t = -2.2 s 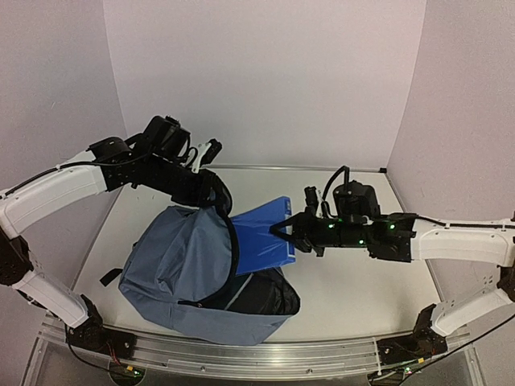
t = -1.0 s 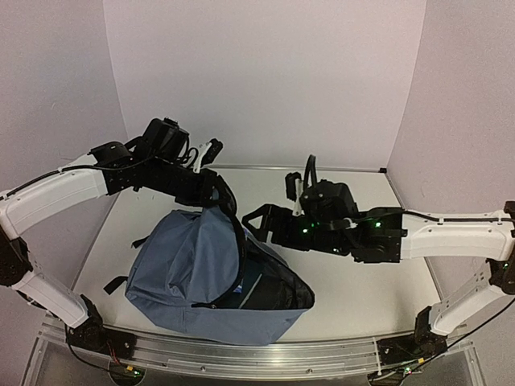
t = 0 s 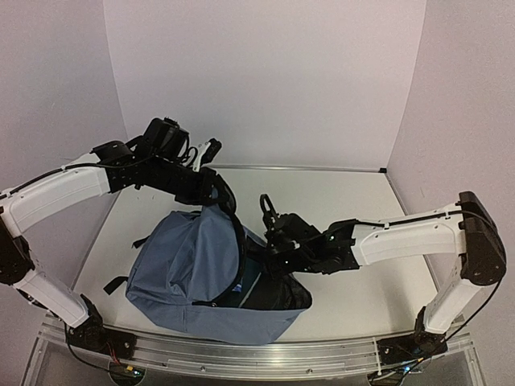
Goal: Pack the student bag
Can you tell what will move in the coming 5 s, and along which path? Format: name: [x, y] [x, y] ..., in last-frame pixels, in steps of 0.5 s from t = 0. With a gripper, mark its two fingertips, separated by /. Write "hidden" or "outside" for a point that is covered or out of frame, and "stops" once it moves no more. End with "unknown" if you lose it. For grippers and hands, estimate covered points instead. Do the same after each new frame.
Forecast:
blue-grey backpack: [215, 279] [221, 257] [224, 261] [224, 263] [224, 263] [224, 263] [224, 263] [222, 246] [222, 233] stops
blue plastic folder: [204, 263] [213, 243] hidden hidden hidden hidden hidden hidden hidden hidden hidden
left gripper: [224, 198]/[222, 195] [233, 184]/[230, 182] [218, 195]/[191, 204] [166, 231]/[138, 252] [154, 248]/[140, 261] [153, 254]/[150, 256] [151, 257]/[149, 259] [153, 238]/[151, 239] [158, 213]/[150, 220] [158, 228]/[145, 245] [161, 254]/[156, 266]
right gripper: [259, 256]/[266, 271] [263, 221]/[265, 225] [296, 201]/[305, 216] [264, 248]/[285, 261] [225, 293]/[239, 306] [220, 302]/[228, 313] [225, 309]/[228, 312] [252, 272]/[253, 274] [267, 254]/[269, 257] [267, 260]/[270, 263] [267, 260]/[269, 263]

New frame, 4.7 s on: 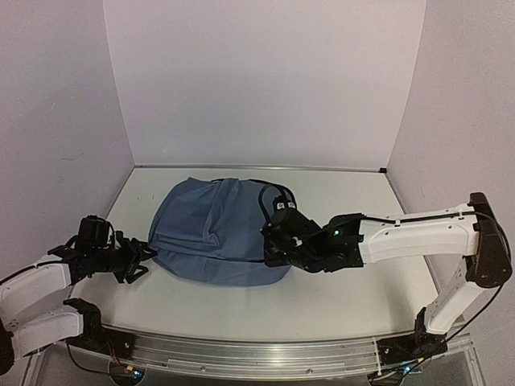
blue-grey backpack: [222, 232] [223, 232] [221, 229] [220, 227] [220, 228] [219, 228] [220, 229] [225, 234] [224, 240] [222, 244] [220, 244]
left gripper: [157, 253]/[149, 271] [166, 255]/[162, 262] [163, 251]/[162, 253] [158, 223]/[152, 226] [207, 198]/[192, 199] [253, 224]/[241, 226] [281, 239]/[276, 241] [278, 250]/[276, 251] [264, 274]/[262, 276] [258, 285]/[257, 287] [279, 251]/[272, 260]
right gripper: [265, 261]/[267, 264] [269, 259]/[271, 263] [284, 244]/[286, 246] [297, 224]/[299, 226] [295, 215]/[296, 217] [296, 213]/[297, 215] [299, 209]/[301, 212] [300, 213]/[301, 215] [292, 206]/[293, 208] [277, 196]/[278, 199] [283, 194]/[285, 197]

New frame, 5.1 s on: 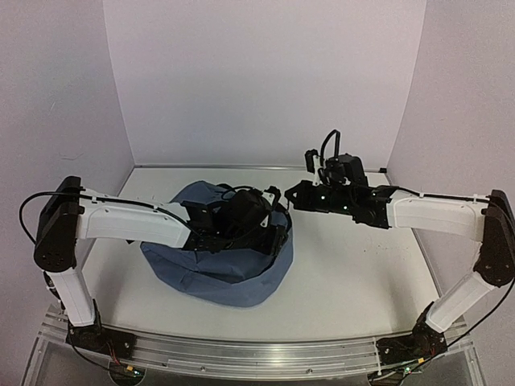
blue-grey backpack: [220, 244] [220, 244] [220, 244] [221, 245] [222, 245] [223, 246] [224, 248] [225, 251] stops
left gripper: [285, 241]/[276, 253] [289, 238]/[279, 250] [292, 235]/[282, 248] [301, 237]/[290, 254] [300, 239]/[289, 259] [291, 257]/[287, 262] [282, 266]/[279, 270] [290, 261]/[287, 264] [296, 255]/[290, 258] [279, 243]/[266, 245] [228, 221]/[220, 219]
right gripper: [285, 194]/[286, 196] [286, 194]/[288, 197] [287, 195]/[289, 197] [285, 195]/[287, 198] [284, 195]/[285, 198] [282, 198]/[285, 199] [287, 196]/[289, 198] [269, 196]/[271, 199] [255, 189]/[262, 195] [259, 186]/[275, 198] [277, 224]/[298, 232]

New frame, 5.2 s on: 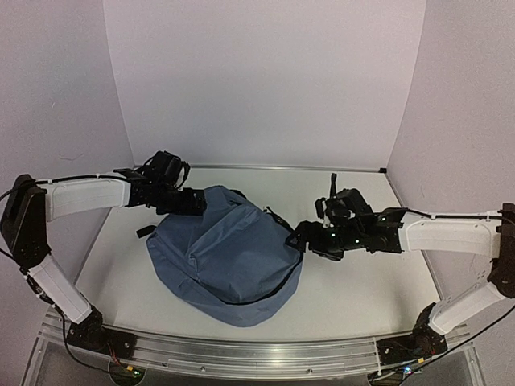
blue-grey backpack: [225, 254] [225, 253] [261, 237] [296, 228] [275, 244] stops
left gripper: [204, 211]/[198, 207] [191, 216]/[187, 216] [210, 213]/[209, 211] [269, 247]/[267, 249] [297, 262]/[295, 263] [242, 205]/[227, 207] [235, 214]/[218, 220] [240, 215]/[227, 219] [239, 218]/[236, 219] [237, 215]/[235, 216] [235, 211]/[233, 213]
right gripper: [286, 242]/[309, 249] [286, 244]/[293, 248] [306, 206]/[308, 208] [299, 175]/[303, 176] [264, 178]/[267, 181] [266, 139]/[278, 154] [237, 202]/[249, 210] [238, 221]/[246, 229] [242, 233]/[248, 238] [239, 228]/[247, 235] [235, 222]/[246, 233]

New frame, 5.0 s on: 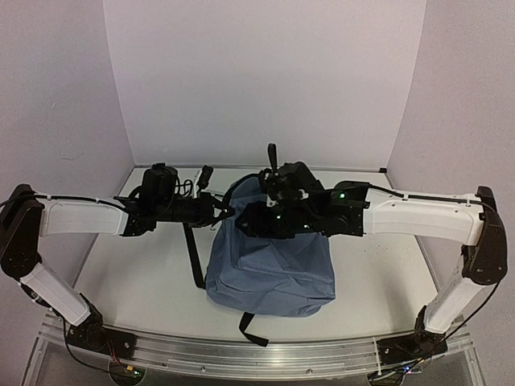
blue-grey backpack: [272, 245] [272, 246] [271, 247] [271, 248] [271, 249] [266, 251] [257, 255] [242, 258] [247, 260] [249, 261] [248, 263]
left gripper: [235, 211]/[233, 213] [235, 213]/[234, 215] [234, 216]/[233, 217] [234, 217]/[232, 219] [232, 218]/[230, 219] [225, 219]/[223, 220] [214, 224]/[212, 226] [198, 237]/[196, 239] [206, 251]/[204, 253] [218, 263]/[216, 265] [229, 245]/[220, 246]
right gripper: [236, 223]/[247, 233] [234, 225]/[243, 234] [238, 234]/[242, 238] [242, 234]/[244, 238] [244, 232]/[247, 235] [251, 229]/[254, 233] [256, 235]/[258, 238] [267, 246]/[270, 249] [268, 233]/[271, 236] [265, 222]/[267, 224] [284, 225]/[292, 230]

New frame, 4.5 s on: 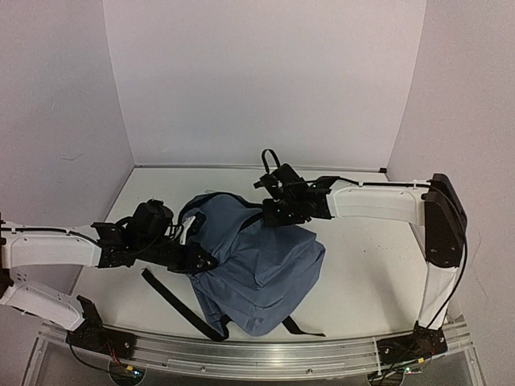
blue-grey backpack: [249, 261] [248, 263] [248, 266] [250, 266] [255, 264] [262, 264] stops
left gripper: [218, 263]/[216, 265] [229, 245]/[220, 246] [239, 228]/[225, 229] [241, 232]/[230, 233] [239, 237]/[235, 238] [241, 238]/[239, 239] [244, 236]/[241, 237] [244, 233]/[241, 235] [246, 229]/[244, 230] [262, 231]/[259, 233] [270, 235]/[267, 238]
right gripper: [265, 222]/[267, 224] [284, 225]/[292, 230] [301, 229]/[315, 236] [295, 231]/[312, 239] [295, 224]/[303, 228] [283, 213]/[294, 215] [260, 231]/[271, 233] [260, 242]/[271, 239] [267, 234]/[272, 233] [268, 236]/[273, 235] [271, 237]/[276, 236]

